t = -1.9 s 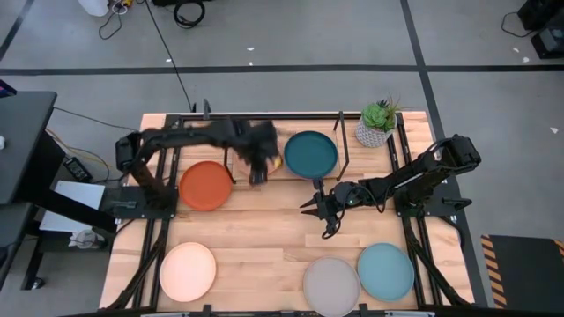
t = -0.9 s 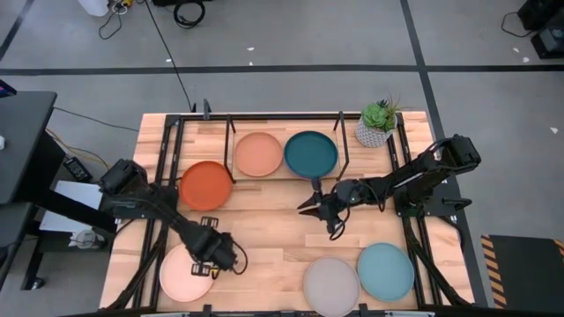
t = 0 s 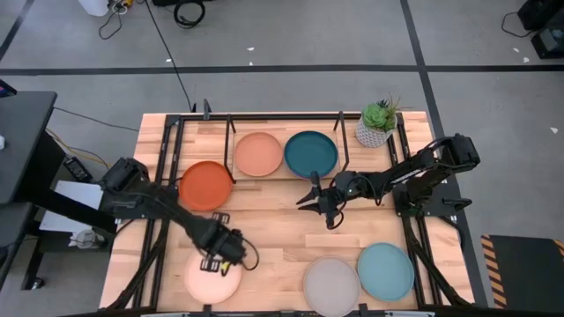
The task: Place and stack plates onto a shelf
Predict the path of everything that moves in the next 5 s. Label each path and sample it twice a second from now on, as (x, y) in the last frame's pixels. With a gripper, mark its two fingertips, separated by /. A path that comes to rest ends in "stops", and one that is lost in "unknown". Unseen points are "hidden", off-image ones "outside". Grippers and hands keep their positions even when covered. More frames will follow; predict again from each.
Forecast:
cream plate: (213, 275) (247, 230) (253, 183) (258, 147) (258, 149) stops
orange plate: (205, 186) (205, 186) (205, 186) (205, 186) (205, 186) (205, 186) (205, 186) (205, 186) (205, 186) (205, 186) (217, 194)
robot's left gripper: (219, 244)/(219, 244) (247, 198)/(247, 198) (258, 143)/(258, 143) (247, 126)/(248, 126) (248, 132)/(248, 133) (254, 134)/(255, 138) (261, 180)/(261, 185) (237, 221)/(237, 224) (219, 210)/(219, 211) (209, 204)/(213, 212) (211, 222)/(211, 223)
robot's right gripper: (298, 209)/(297, 205) (300, 213)/(299, 209) (303, 221)/(301, 217) (306, 222)/(304, 218) (305, 223)/(304, 219) (305, 223)/(304, 218) (305, 223)/(304, 218) (305, 223)/(304, 219) (303, 219)/(302, 215) stops

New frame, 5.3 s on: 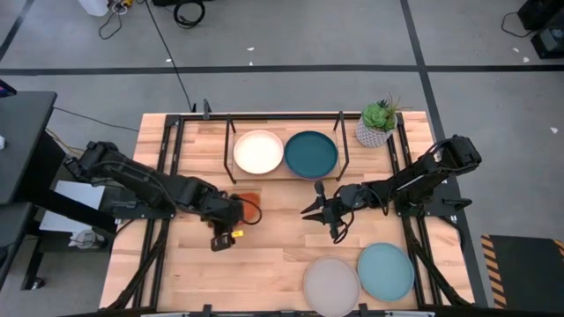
orange plate: (235, 204) (263, 167) (292, 158) (309, 148) (311, 153) (311, 152) (311, 150) (311, 149) stops
robot's left gripper: (232, 230)/(232, 231) (256, 196)/(256, 196) (279, 182)/(278, 183) (294, 170)/(294, 171) (297, 166)/(296, 174) (284, 187)/(282, 195) (277, 187)/(276, 195) (275, 186)/(274, 195) (272, 192)/(270, 201) (270, 210)/(268, 218) (265, 205)/(263, 214)
robot's right gripper: (302, 218)/(301, 214) (302, 218)/(301, 214) (303, 220)/(302, 216) (307, 231)/(306, 227) (309, 232)/(308, 228) (309, 217)/(309, 212) (313, 187)/(314, 183) (308, 181)/(309, 177) (316, 184)/(317, 180) (327, 228)/(327, 224) (331, 255)/(330, 244)

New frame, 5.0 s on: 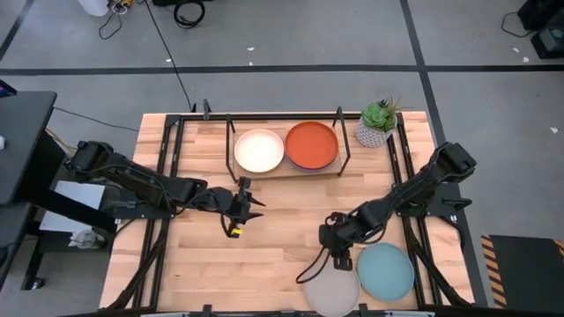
grey plate: (331, 287) (331, 287) (322, 266) (313, 241) (305, 234) (297, 208) (289, 181) (280, 158) (270, 150) (260, 149) (259, 151)
robot's left gripper: (265, 205)/(263, 214) (263, 200)/(262, 209) (264, 209)/(260, 216) (284, 212)/(278, 220) (288, 222)/(283, 227) (284, 231)/(281, 234) (283, 223)/(282, 225) (270, 172)/(270, 175) (269, 166)/(269, 169) (260, 162)/(261, 165) (272, 179)/(272, 189)
robot's right gripper: (331, 255)/(330, 244) (333, 264)/(333, 255) (327, 241)/(327, 241) (319, 217)/(319, 217) (310, 210)/(310, 210) (306, 204)/(307, 204) (316, 188)/(317, 184) (321, 186)/(322, 181) (319, 193)/(320, 188) (320, 194)/(321, 189) (321, 197)/(322, 192)

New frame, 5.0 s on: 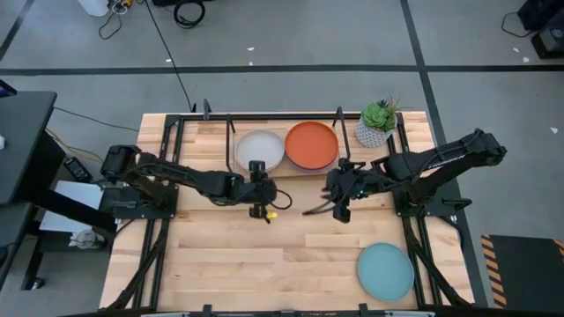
light blue plate: (385, 272) (385, 272) (385, 272) (385, 273) (362, 269) (338, 257) (331, 249) (326, 241) (319, 231) (310, 198) (272, 155)
robot's left gripper: (272, 179)/(272, 189) (279, 206)/(276, 216) (275, 205)/(272, 216) (275, 205)/(271, 215) (283, 216)/(277, 224) (299, 223)/(294, 228) (308, 226)/(304, 229) (309, 231)/(305, 233) (304, 235)/(302, 236) (299, 210)/(298, 212) (269, 165)/(269, 168)
robot's right gripper: (321, 197)/(322, 192) (353, 240)/(351, 235) (368, 250)/(366, 244) (372, 252)/(371, 247) (362, 242)/(362, 242) (336, 231)/(336, 231) (333, 225)/(333, 224) (328, 216)/(328, 216) (325, 210)/(325, 207) (335, 187)/(336, 182) (335, 194)/(336, 189)

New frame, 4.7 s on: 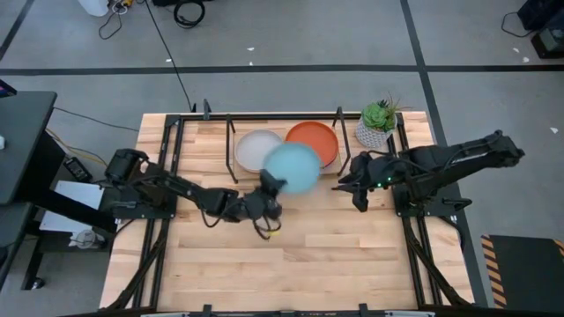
light blue plate: (292, 167) (259, 147) stops
robot's left gripper: (288, 182)/(287, 185) (264, 159)/(265, 161) (270, 162)/(270, 170) (268, 159)/(269, 168) (267, 158)/(268, 165) (266, 181)/(266, 189) (239, 179)/(239, 185) (224, 178)/(224, 184) (221, 178)/(222, 184) (222, 184)/(222, 189) (223, 190)/(223, 196)
robot's right gripper: (337, 188)/(339, 183) (333, 196)/(334, 191) (333, 197)/(334, 192) (333, 198)/(334, 193) (333, 198)/(334, 192) (336, 198)/(336, 194) (341, 194)/(341, 192) (346, 191)/(346, 190) (347, 191)/(347, 189) (347, 191)/(347, 189) (347, 195)/(347, 194)

